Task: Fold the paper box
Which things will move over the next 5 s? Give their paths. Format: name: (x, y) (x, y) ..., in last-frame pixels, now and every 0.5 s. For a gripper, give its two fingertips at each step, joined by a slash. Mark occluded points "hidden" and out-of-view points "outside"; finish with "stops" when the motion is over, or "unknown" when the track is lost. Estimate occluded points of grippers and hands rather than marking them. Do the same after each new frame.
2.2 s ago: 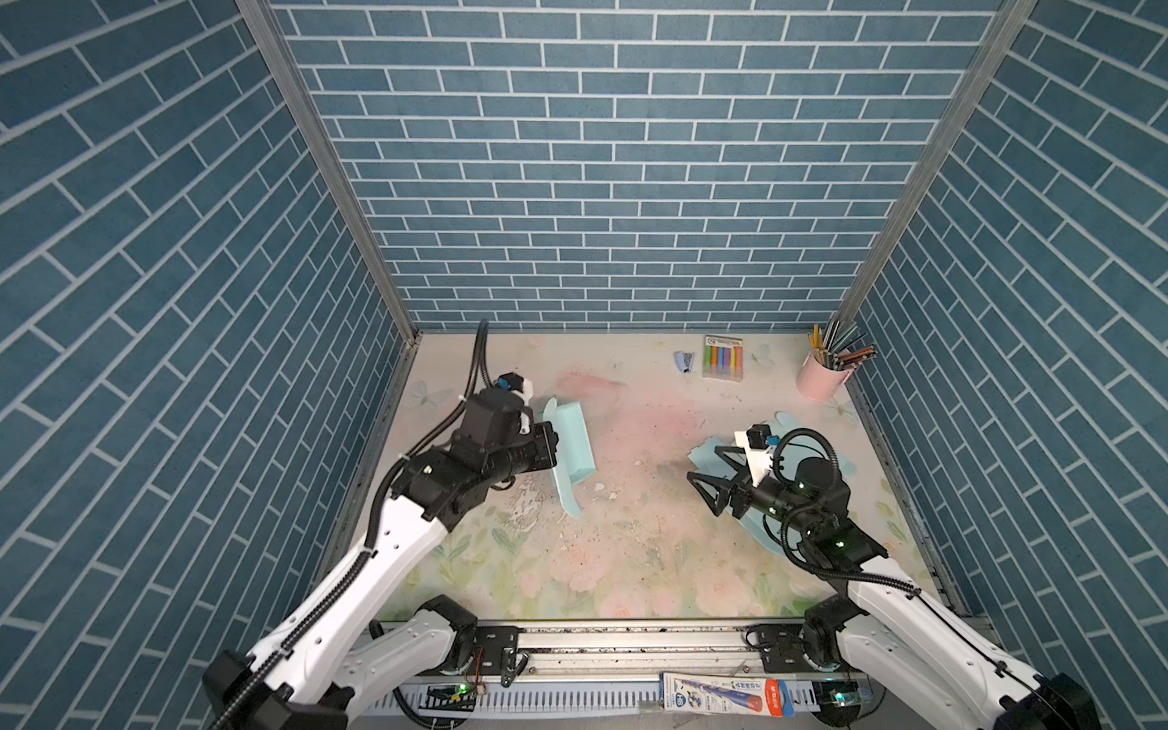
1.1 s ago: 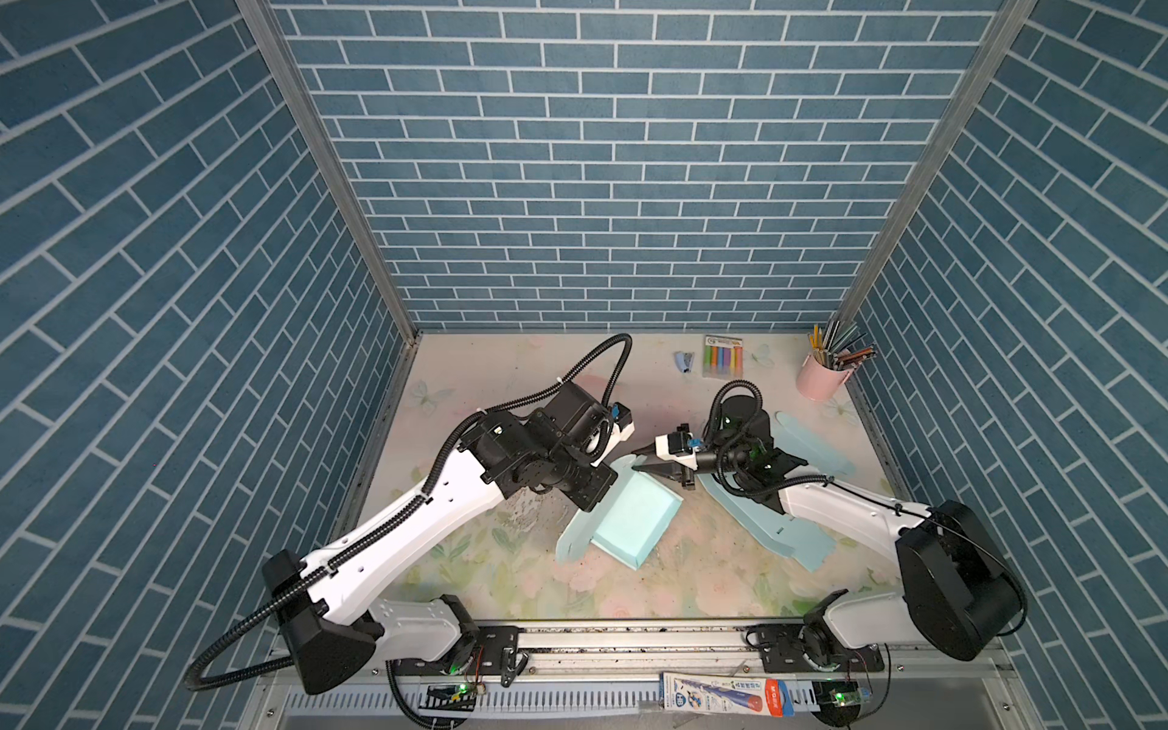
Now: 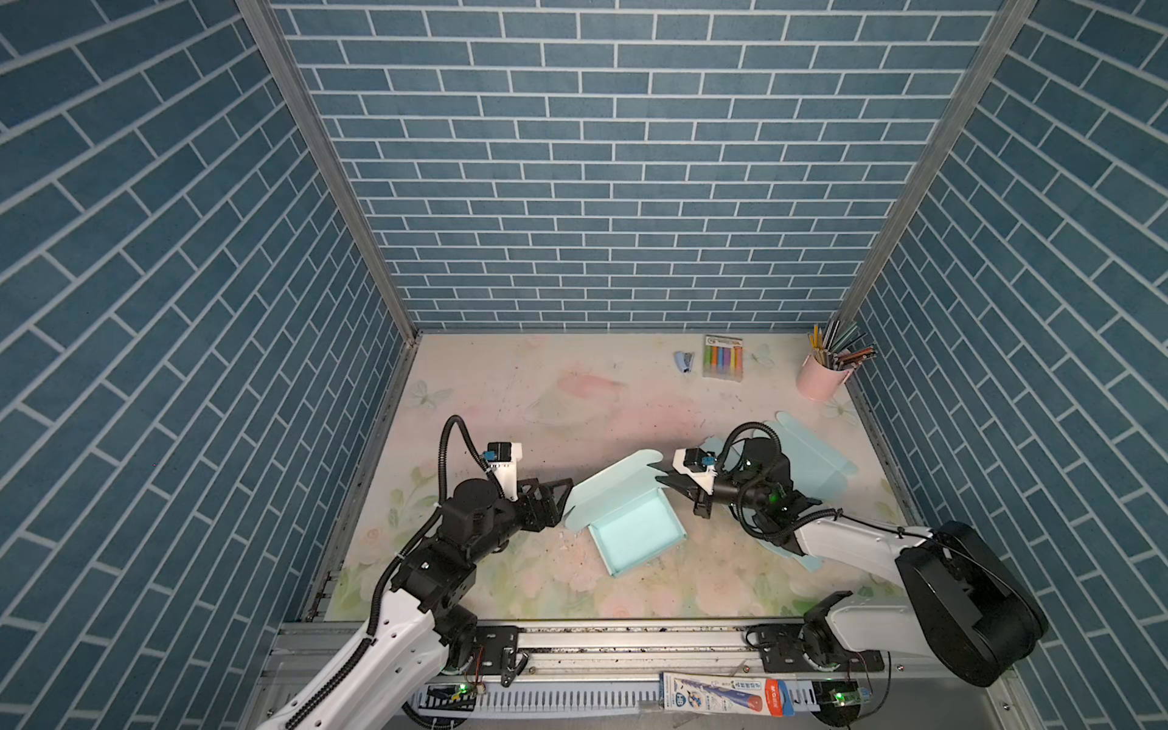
light blue paper box: (628, 516) (631, 508) (633, 502) (631, 501) (628, 499) (624, 493) (619, 478) (627, 468) (634, 456) stops
robot's left gripper: (540, 481)/(571, 482) (557, 485)/(582, 493) (558, 493)/(585, 498) (575, 492)/(583, 494) (584, 489)/(584, 489) (579, 484)/(580, 484) (576, 462)/(577, 462) (589, 453)/(589, 453) (598, 456)/(598, 456) (598, 455)/(598, 455) (601, 465)/(601, 465)
robot's right gripper: (657, 477)/(658, 475) (665, 468)/(666, 467) (668, 466)/(669, 465) (668, 466)/(669, 465) (669, 466)/(672, 460) (660, 460)/(661, 458) (650, 462)/(651, 459) (640, 473)/(641, 470) (639, 477)/(640, 474) (644, 474)/(651, 462) (666, 443)/(682, 421)

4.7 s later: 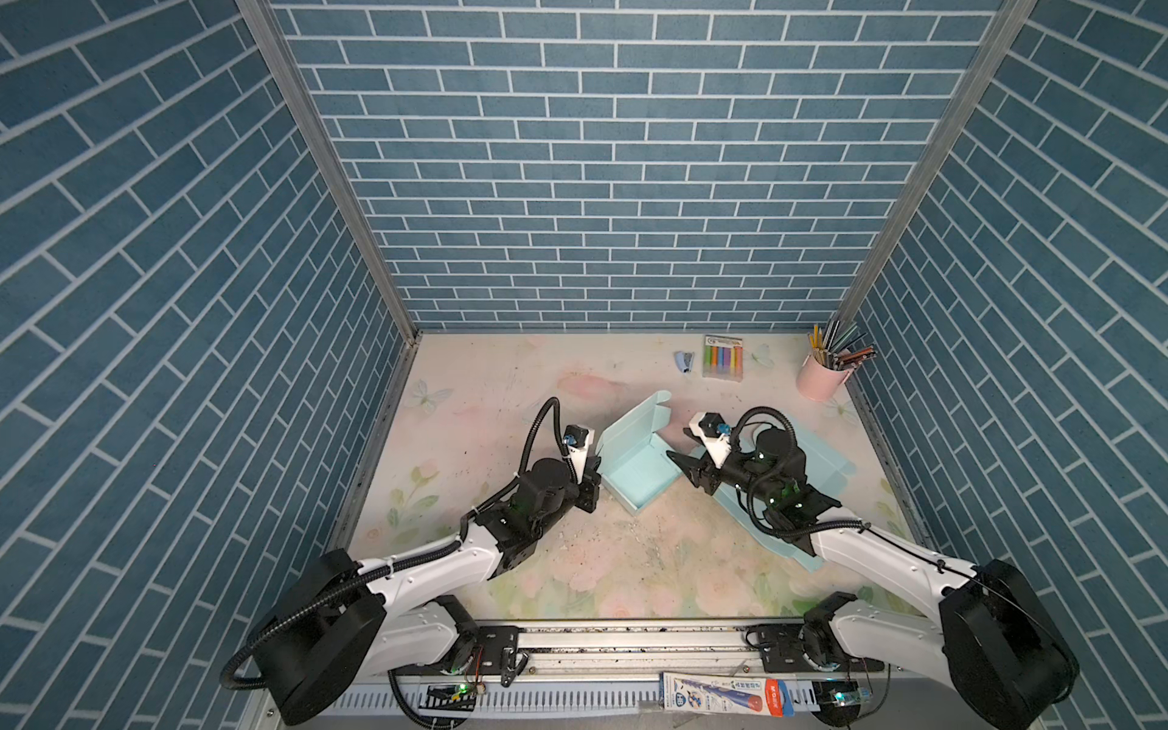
light blue paper box: (639, 454) (641, 458) (641, 459) (641, 460) (635, 457) (617, 451) (604, 448) (604, 452) (609, 460) (608, 467) (612, 473)
robot's left gripper: (600, 460)/(600, 460) (600, 464)/(600, 464) (600, 465)/(600, 465) (599, 466)/(599, 466) (596, 464)/(596, 464) (574, 444)/(574, 444) (567, 441)/(567, 441) (570, 447)/(570, 447) (580, 461)/(580, 461) (577, 468)/(577, 468) (581, 482)/(581, 482)
robot's right gripper: (667, 453)/(683, 432) (667, 434)/(683, 412) (662, 418)/(672, 397) (657, 424)/(661, 411) (656, 418)/(657, 417) (646, 432)/(646, 431) (632, 429)/(634, 428) (633, 432)/(635, 431) (640, 441)/(641, 440) (639, 458)/(640, 457) (638, 486)/(643, 481)

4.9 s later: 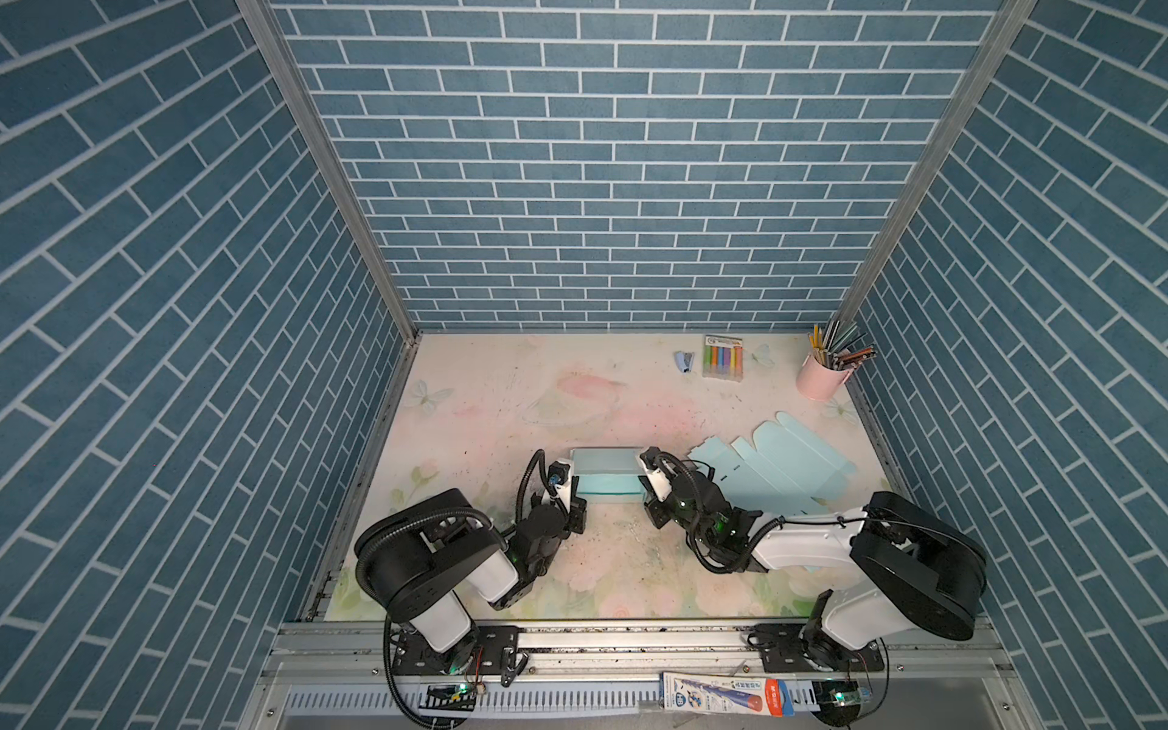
light blue paper box: (610, 473) (619, 477) (629, 481) (637, 483) (640, 485) (641, 488) (643, 492) (644, 493) (635, 493) stops
robot's left gripper: (579, 479)/(579, 479) (587, 488)/(587, 488) (595, 487)/(595, 487) (601, 490)/(604, 492) (596, 503)/(626, 524) (579, 475)/(615, 490) (589, 477)/(617, 484) (593, 477)/(613, 483) (594, 483)/(610, 487) (591, 487)/(603, 490) (581, 482)/(602, 488)
robot's right gripper: (638, 478)/(641, 476) (636, 504)/(654, 488) (648, 524)/(665, 497) (630, 457)/(652, 443) (638, 487)/(659, 474) (640, 490)/(660, 479) (647, 489)/(669, 478) (663, 488)/(687, 484) (652, 490)/(670, 488) (646, 492)/(667, 488) (653, 493)/(681, 485)

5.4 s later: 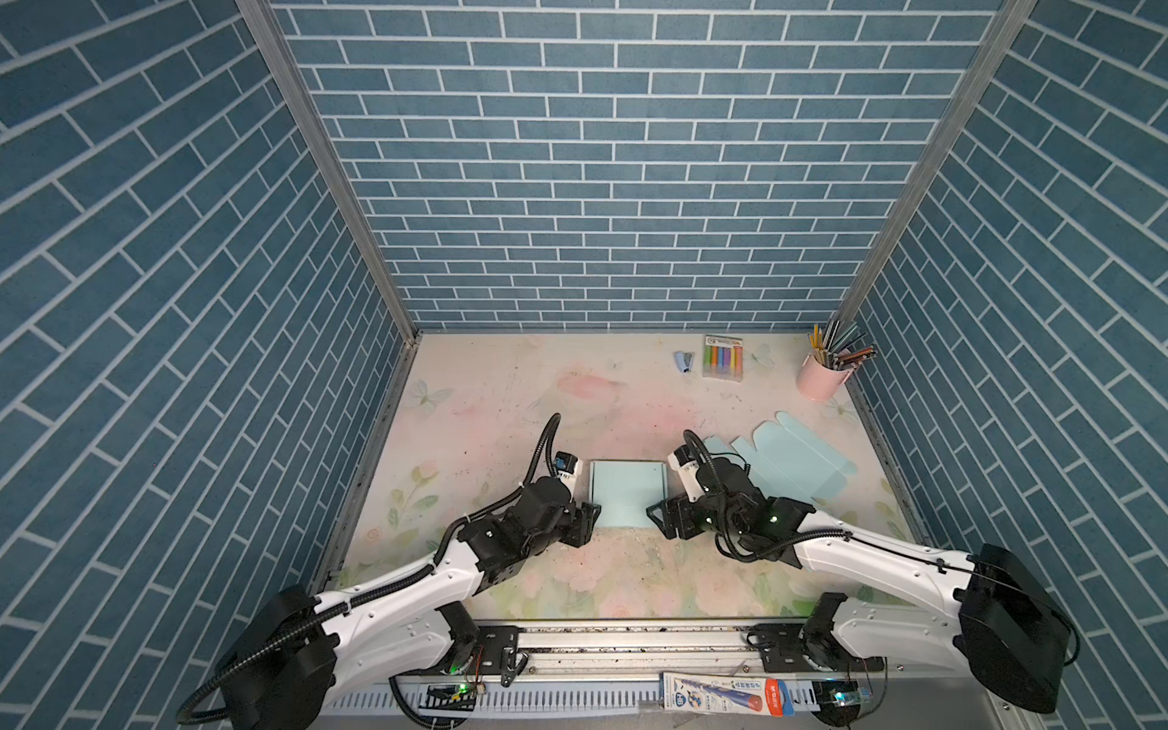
robot's left gripper: (575, 502)/(599, 509) (580, 513)/(605, 521) (586, 519)/(611, 527) (595, 525)/(618, 533) (596, 526)/(619, 533) (600, 524)/(621, 531) (602, 527)/(620, 533) (603, 524)/(620, 530) (596, 526)/(612, 530) stops
robot's right gripper: (648, 511)/(678, 501) (641, 522)/(672, 513) (637, 531)/(667, 521) (642, 532)/(673, 523) (649, 535)/(683, 528) (642, 542)/(677, 533) (644, 539)/(679, 530) (636, 543)/(671, 532) (636, 549)/(670, 536) (648, 557)/(684, 545) (651, 538)/(687, 529)

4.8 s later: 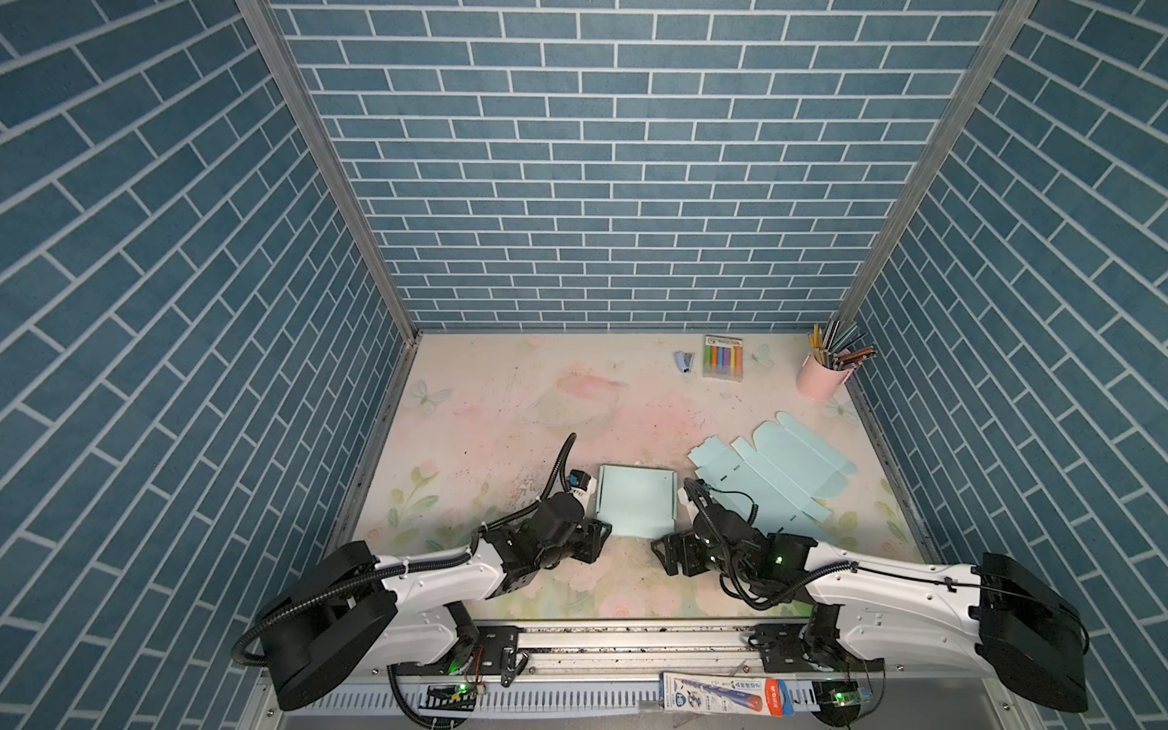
robot's left gripper: (595, 524)/(610, 529) (598, 525)/(613, 530) (599, 524)/(613, 528) (601, 521)/(614, 525) (602, 519)/(615, 523) (607, 512)/(620, 516) (604, 504)/(620, 509) (589, 509)/(613, 517) (621, 536)/(627, 539) (651, 531)/(655, 532) (647, 527)/(651, 529)
robot's right gripper: (653, 544)/(690, 535) (641, 536)/(673, 528) (642, 536)/(674, 527) (646, 531)/(679, 523) (663, 488)/(699, 480) (647, 466)/(679, 457) (643, 467)/(671, 458) (647, 481)/(676, 469) (641, 476)/(669, 466) (644, 487)/(670, 477) (642, 490)/(665, 479)

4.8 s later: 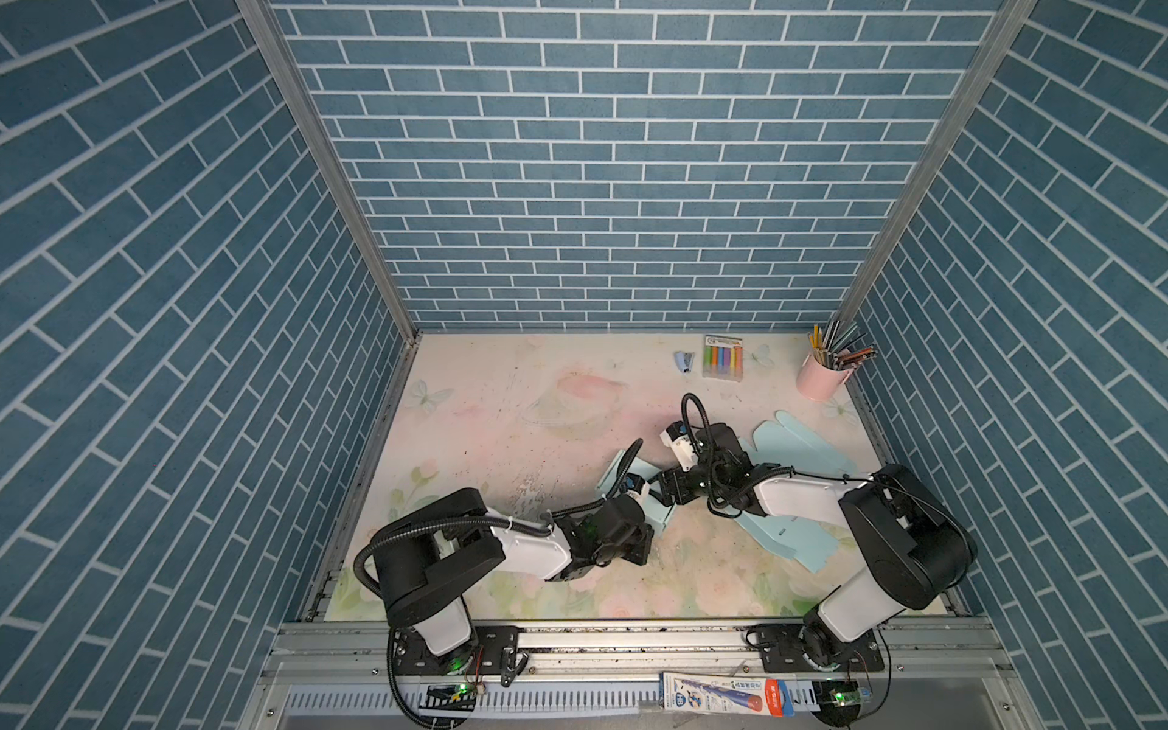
light blue paper box: (637, 491) (633, 487) (633, 486) (633, 485) (635, 485) (626, 477) (610, 442) (606, 423) stops
robot's left gripper: (648, 530)/(652, 532) (642, 527)/(650, 530) (615, 521)/(630, 525) (586, 442)/(614, 446) (594, 454)/(618, 457) (596, 460)/(613, 462) (578, 435)/(593, 434) (572, 409)/(587, 408) (548, 417)/(575, 411) (541, 430)/(570, 427) (542, 437)/(572, 436)
robot's right gripper: (643, 489)/(667, 479) (639, 490)/(664, 479) (640, 461)/(671, 448) (660, 523)/(691, 514) (652, 512)/(681, 510) (639, 485)/(666, 483) (617, 441)/(644, 436) (610, 418)/(637, 414) (631, 420)/(662, 415) (669, 467)/(706, 453) (697, 497)/(719, 486)

